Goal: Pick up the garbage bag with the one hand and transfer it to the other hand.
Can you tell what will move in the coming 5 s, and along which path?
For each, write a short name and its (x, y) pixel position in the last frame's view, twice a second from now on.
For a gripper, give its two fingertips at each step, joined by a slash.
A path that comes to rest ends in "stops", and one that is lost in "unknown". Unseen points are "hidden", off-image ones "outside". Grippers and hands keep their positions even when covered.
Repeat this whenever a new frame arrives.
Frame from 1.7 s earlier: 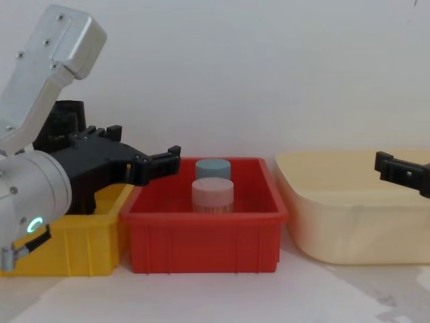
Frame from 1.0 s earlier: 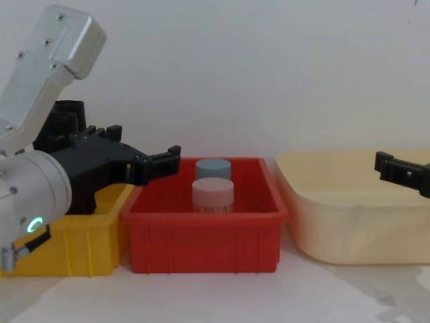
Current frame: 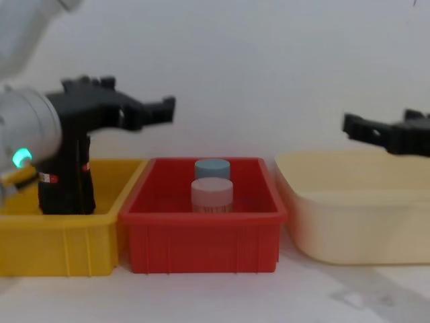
left gripper: (171, 110)/(110, 90) outside outside outside outside (32, 111)/(16, 110) (47, 127)/(28, 119) (73, 145)/(54, 133) (93, 156)/(74, 143) (98, 160)/(79, 146) (100, 161)/(80, 147)
right gripper: (346, 126)/(408, 121) (277, 114)/(319, 112) (208, 101)/(229, 103) (152, 95)/(157, 99) (150, 110)/(156, 113) (154, 124)/(160, 125) (165, 129)/(172, 131) (178, 137)/(185, 139) (181, 151)/(188, 152) (178, 165)/(186, 165) (179, 179)/(186, 177)

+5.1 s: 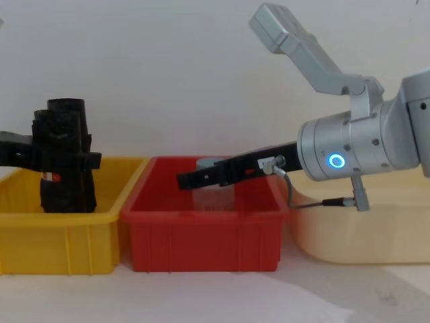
black garbage bag roll: (62, 180) (62, 180) (64, 180) (65, 180) (70, 161) (79, 112) (111, 65) (191, 41) (264, 37) (296, 36) (304, 34)
toothpick jar with pink lid: (213, 214) (213, 214) (212, 214) (211, 215) (214, 196) (223, 148) (255, 97) (331, 68) (389, 115) (401, 188) (398, 189)
left gripper: (100, 161)/(81, 147) (100, 161)/(81, 147) (96, 160)/(81, 147) (93, 158)/(82, 148) (94, 138)/(86, 131) (103, 91)/(95, 88) (135, 43)/(126, 44) (212, 16)/(200, 21) (283, 11)/(269, 16) (318, 9)/(302, 14) (327, 7)/(310, 13)
right gripper: (179, 182)/(186, 179) (181, 194)/(188, 190) (183, 195)/(189, 190) (186, 195)/(190, 190) (191, 176)/(195, 172) (202, 126)/(205, 125) (235, 73)/(237, 75) (311, 45)/(312, 47) (377, 53)/(374, 54) (400, 70)/(394, 70) (388, 72)/(382, 72)

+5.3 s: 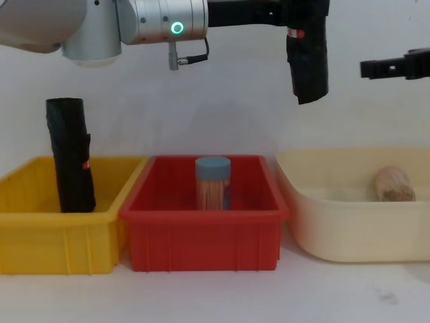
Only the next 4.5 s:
black garbage bag roll: (306, 34) (307, 34) (307, 34) (306, 33) (305, 33) (302, 33) (300, 33) (303, 34) (331, 65) (373, 116)
left gripper: (329, 7)/(312, 12) (330, 7)/(314, 12) (330, 7)/(314, 12) (330, 7)/(314, 12) (330, 7)/(314, 12) (329, 7)/(314, 12) (329, 7)/(314, 12) (334, 8)/(319, 13) (337, 9)/(322, 14) (338, 9)/(324, 14)
right gripper: (368, 70)/(361, 69) (336, 71)/(329, 70) (307, 63)/(301, 64) (281, 57)/(282, 59) (266, 56)/(272, 59) (267, 56)/(271, 59) (268, 56)/(272, 59) (272, 56)/(277, 59) (311, 54)/(312, 56) (369, 50)/(367, 52)

